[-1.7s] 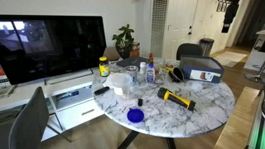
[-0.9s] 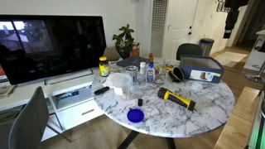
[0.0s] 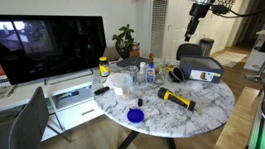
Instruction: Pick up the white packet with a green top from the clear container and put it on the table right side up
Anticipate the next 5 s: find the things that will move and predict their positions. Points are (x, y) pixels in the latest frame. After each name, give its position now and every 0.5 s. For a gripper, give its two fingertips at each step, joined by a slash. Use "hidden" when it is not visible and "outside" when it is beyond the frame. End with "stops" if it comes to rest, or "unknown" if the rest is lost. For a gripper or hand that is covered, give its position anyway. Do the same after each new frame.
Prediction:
gripper: (185, 38)/(186, 42) (171, 43)/(173, 47) (167, 48)/(169, 52) (165, 49)/(167, 52) (162, 56)/(165, 57) (160, 64)/(162, 64) (157, 67)/(159, 68) (157, 71)/(158, 72) (157, 72)/(159, 74) stops

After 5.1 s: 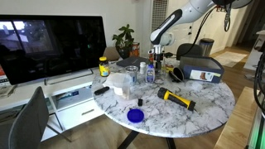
white packet with green cap: (159, 77) (159, 77) (158, 76) (158, 74) (159, 69) (160, 62) (167, 60) (174, 57) (180, 58) (181, 66) (176, 71)
gripper: (158, 74)/(159, 75) (158, 76)/(160, 77) (158, 77)/(159, 77) (158, 73)/(158, 73) (158, 66)/(158, 66) (161, 59)/(161, 59) (164, 49)/(164, 49) (169, 47)/(170, 47) (183, 54)/(183, 54) (183, 61)/(182, 62) (179, 69)/(177, 69)

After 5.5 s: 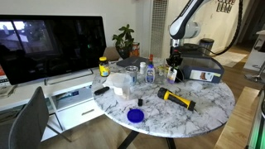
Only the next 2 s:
gripper: (174, 71)/(172, 71) (176, 69)/(170, 70) (180, 58)/(172, 59) (182, 49)/(177, 50) (183, 46)/(180, 47)

